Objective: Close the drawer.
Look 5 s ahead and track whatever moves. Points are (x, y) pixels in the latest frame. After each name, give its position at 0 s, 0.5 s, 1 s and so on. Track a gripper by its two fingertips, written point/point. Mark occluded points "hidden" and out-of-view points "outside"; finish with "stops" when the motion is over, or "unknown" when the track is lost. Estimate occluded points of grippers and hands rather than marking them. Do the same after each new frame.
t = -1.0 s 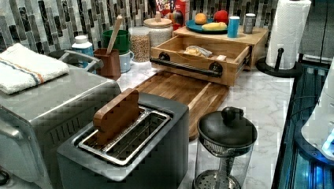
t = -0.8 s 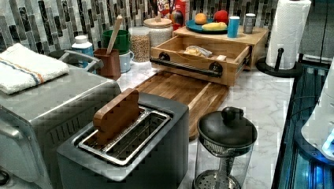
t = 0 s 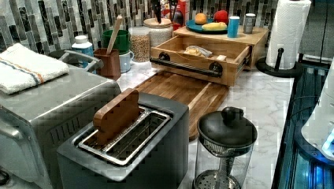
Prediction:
wooden drawer with black handle: (201, 57) (201, 57) (201, 57) (201, 57) (201, 57) (201, 57) (201, 57) (203, 56) (206, 53) (212, 49) (218, 45)
black robot gripper: (159, 23)/(171, 21) (143, 29)/(164, 27) (138, 48)/(149, 44) (160, 76)/(164, 74) (175, 95)/(177, 93) (179, 96)/(180, 94) (178, 85)/(179, 83) (183, 77)/(185, 76) (187, 73)/(188, 72) (194, 68)/(195, 67) (203, 61)/(204, 60)

